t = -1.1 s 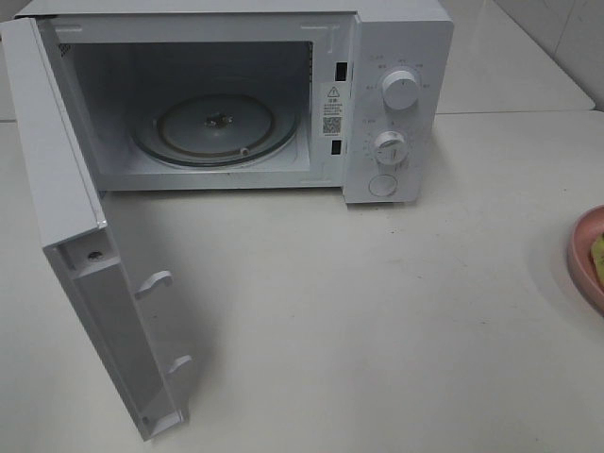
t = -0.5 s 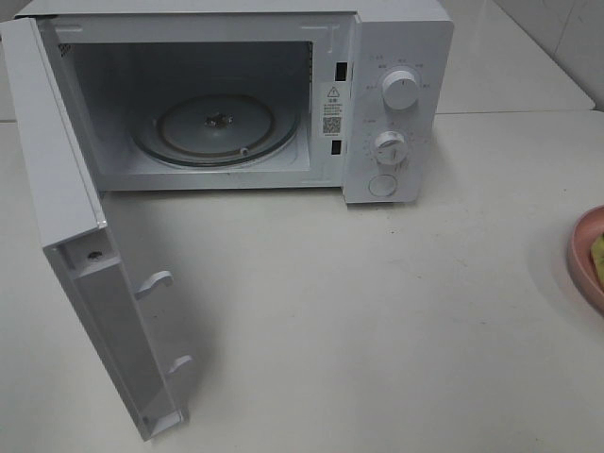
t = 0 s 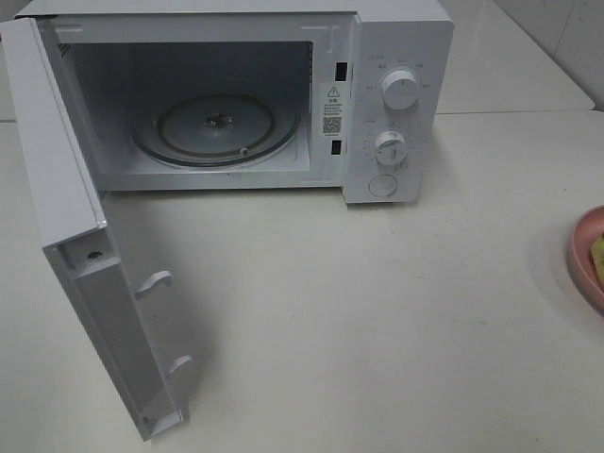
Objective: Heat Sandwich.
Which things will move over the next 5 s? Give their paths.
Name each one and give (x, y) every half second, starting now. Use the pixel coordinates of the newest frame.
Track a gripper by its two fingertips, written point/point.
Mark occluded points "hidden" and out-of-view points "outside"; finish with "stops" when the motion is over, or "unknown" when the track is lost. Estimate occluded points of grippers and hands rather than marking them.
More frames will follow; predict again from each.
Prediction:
white microwave door: (83, 213) (83, 213) (83, 213) (83, 213) (83, 213) (83, 213) (88, 212) (154, 183) (180, 151) (192, 120) (192, 117)
black robot gripper: outside outside outside outside outside outside (51, 206)/(34, 148) (104, 188)/(85, 134) (182, 169)/(154, 119) (264, 149)/(226, 104) (310, 134)/(267, 92)

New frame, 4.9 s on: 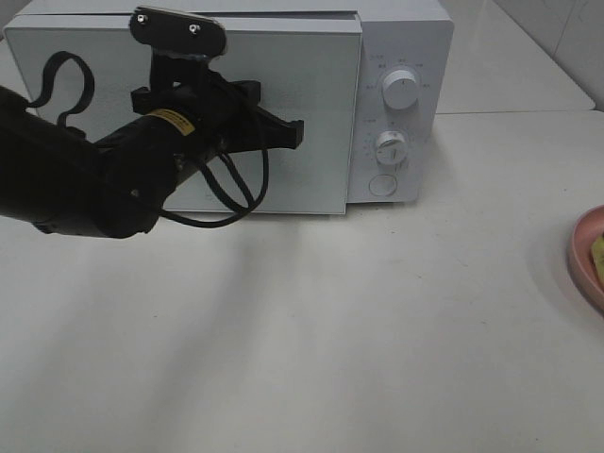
black robot gripper: (302, 133)/(260, 92) (340, 136)/(299, 96) (341, 138)/(301, 98) (299, 153)/(258, 115) (250, 208)/(219, 162) (202, 263)/(181, 209) (89, 271)/(76, 226) outside outside outside outside

